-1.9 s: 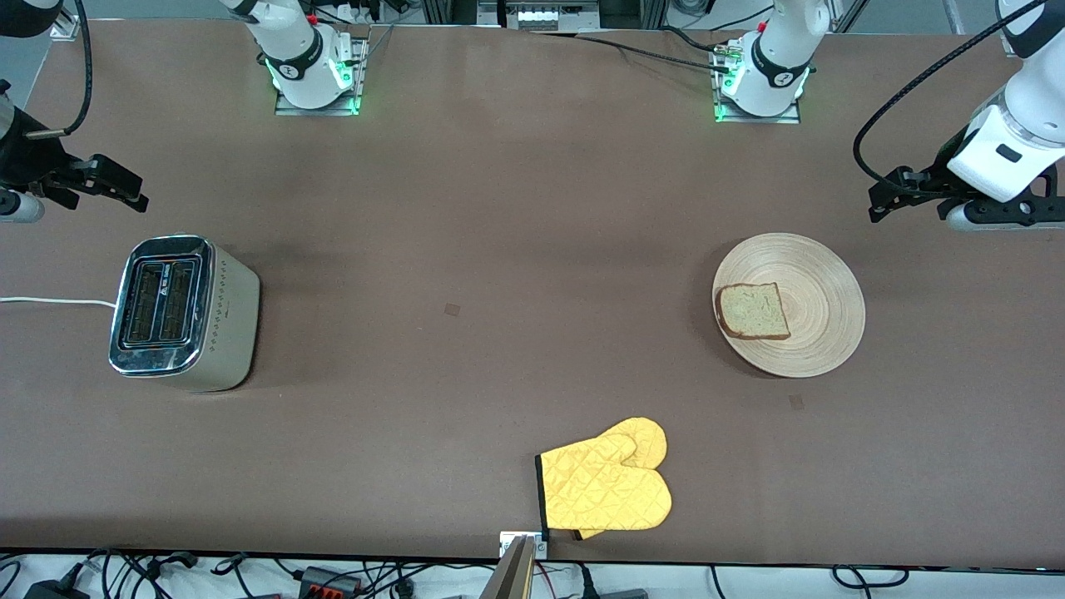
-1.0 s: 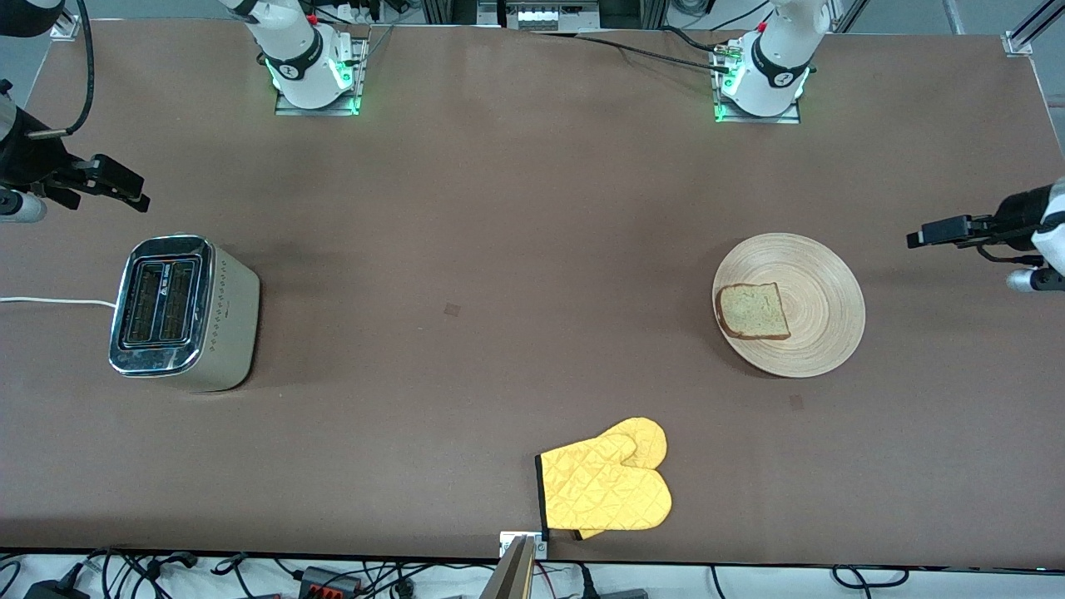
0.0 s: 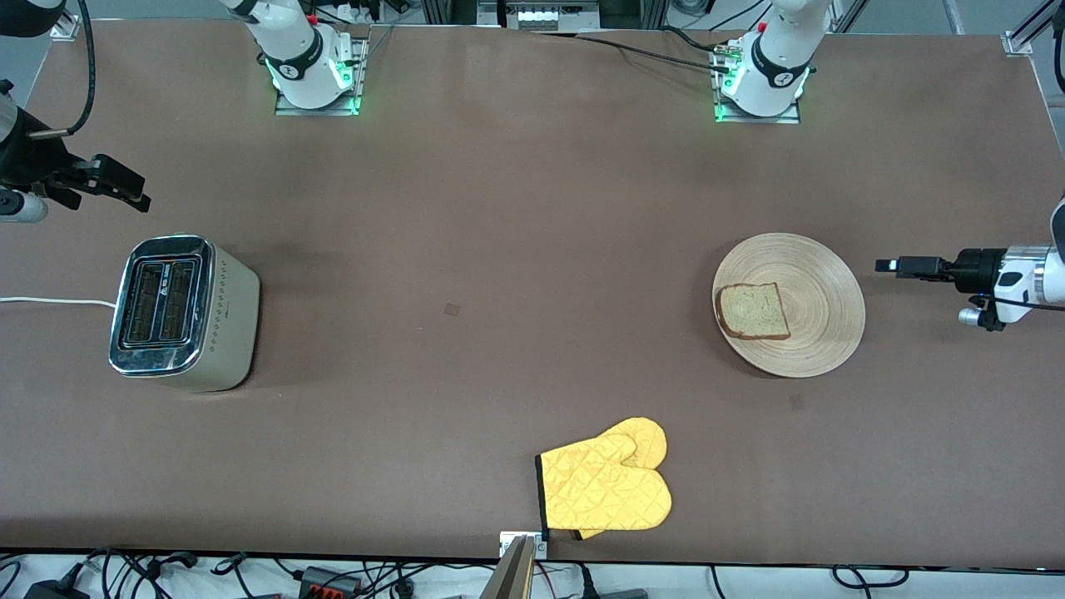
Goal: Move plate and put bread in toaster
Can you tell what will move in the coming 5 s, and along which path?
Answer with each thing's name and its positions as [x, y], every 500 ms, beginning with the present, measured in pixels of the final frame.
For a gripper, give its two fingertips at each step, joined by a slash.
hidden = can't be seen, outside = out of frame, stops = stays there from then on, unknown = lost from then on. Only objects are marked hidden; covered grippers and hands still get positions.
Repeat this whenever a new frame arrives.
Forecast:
round wooden plate: [789, 304] [789, 304] [789, 304] [786, 305] [751, 306] [711, 307] [640, 304] [568, 300] [511, 294] [488, 285] [484, 286]
slice of bread: [752, 311] [752, 311] [752, 311] [749, 311] [714, 313] [673, 314] [601, 310] [530, 307] [472, 300] [449, 290] [446, 291]
robot's left gripper: [877, 265]/[896, 272] [865, 282]/[881, 288] [843, 290]/[855, 294] [837, 290]/[843, 293] [824, 287]/[825, 288] [770, 292]/[770, 293] [699, 287]/[700, 288] [623, 285]/[624, 285] [566, 281]/[567, 282] [545, 272]/[546, 272] [541, 275]/[547, 278]
robot's right gripper: [81, 204]/[144, 207] [81, 204]/[145, 207] [81, 204]/[145, 207] [81, 204]/[145, 207] [81, 204]/[144, 207] [81, 204]/[144, 207] [81, 204]/[145, 207] [115, 226]/[176, 226] [197, 243]/[255, 244] [246, 256]/[299, 256] [285, 268]/[336, 266]

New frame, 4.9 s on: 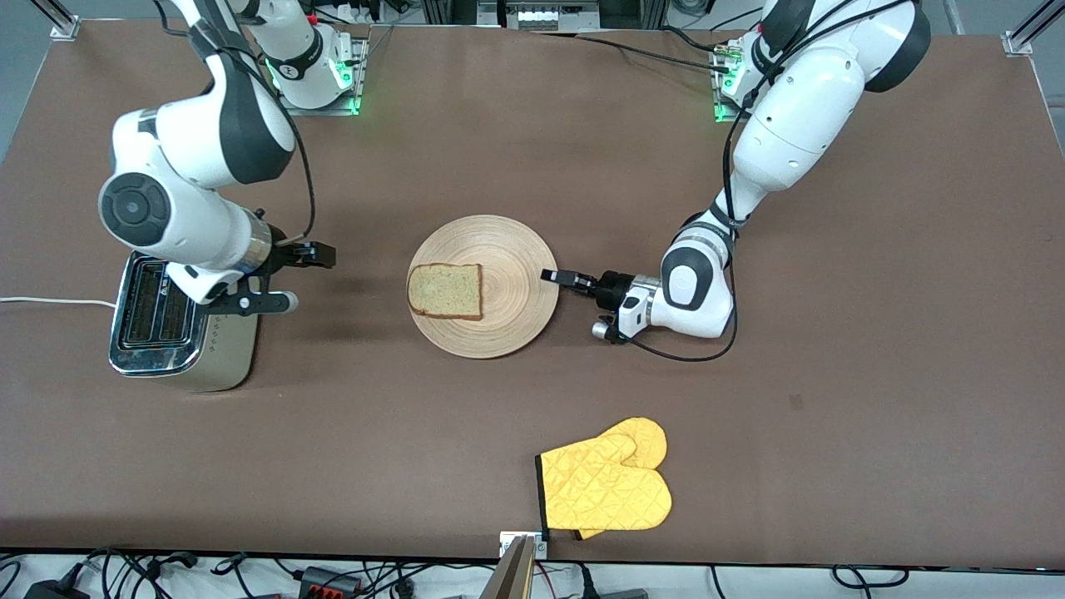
slice of bread: [446, 291] [446, 291] [446, 291] [446, 291] [446, 291] [448, 292] [448, 295] [377, 292] [266, 267] [194, 270] [149, 279]
robot's left gripper: [541, 274]/[545, 276] [558, 289]/[565, 292] [617, 298]/[622, 302] [690, 296]/[699, 302] [791, 280]/[808, 290] [855, 262]/[892, 278] [873, 253]/[936, 277] [855, 229]/[924, 246] [846, 216]/[910, 227] [859, 225]/[922, 233] [857, 224]/[921, 233]
robot's right gripper: [275, 265]/[326, 263] [317, 282]/[361, 278] [369, 291]/[404, 288] [402, 288]/[431, 286] [403, 291]/[430, 289] [412, 292]/[421, 291] [412, 292]/[415, 291] [339, 279]/[341, 279] [224, 250]/[227, 250] [111, 251]/[115, 251] [85, 266]/[89, 266]

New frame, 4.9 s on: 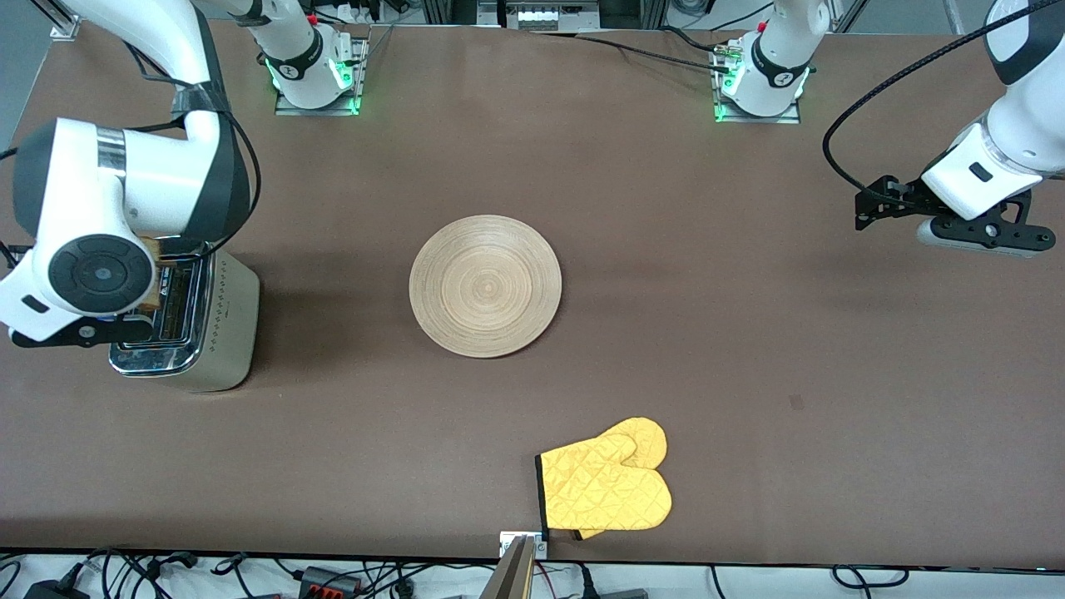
slice of bread: [148, 278] [152, 281] [155, 283] [162, 286] [165, 290] stops
robot's right gripper: [75, 256]/[79, 257] [99, 274]/[103, 274] [104, 274]/[107, 274] [112, 278]/[115, 278] [119, 284]/[122, 285] [119, 290]/[123, 290] [117, 288]/[121, 288] [130, 286]/[141, 286] [122, 288]/[185, 295] [158, 280]/[224, 287] [129, 287]/[192, 298]

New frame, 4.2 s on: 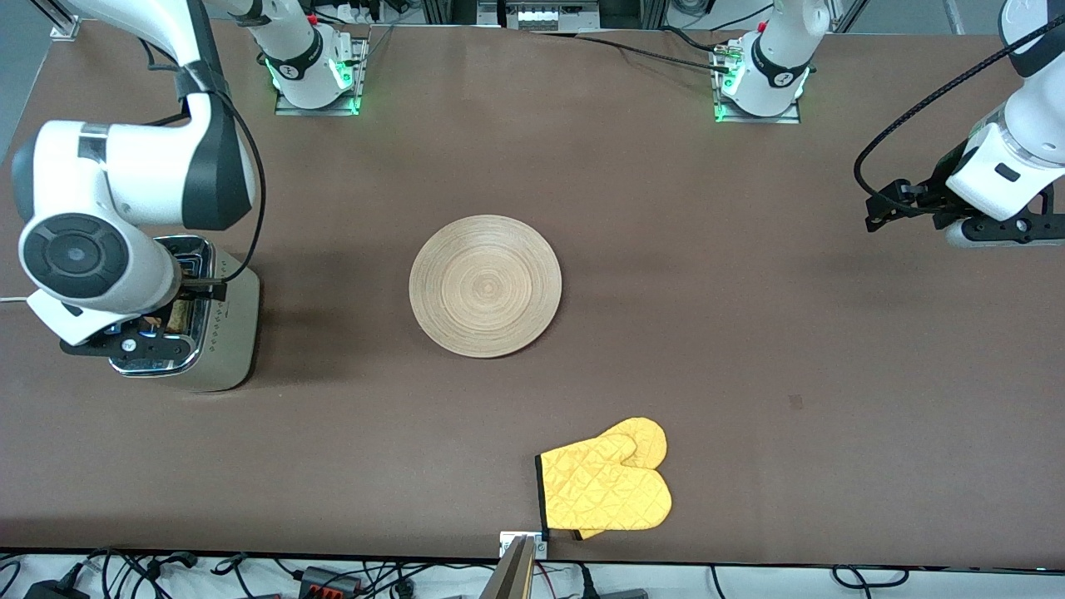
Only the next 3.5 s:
robot's right gripper: [132, 285]/[202, 293] [150, 282]/[216, 290] [85, 285]/[144, 298] [51, 286]/[114, 294] [73, 257]/[134, 262] [77, 219]/[138, 223] stops

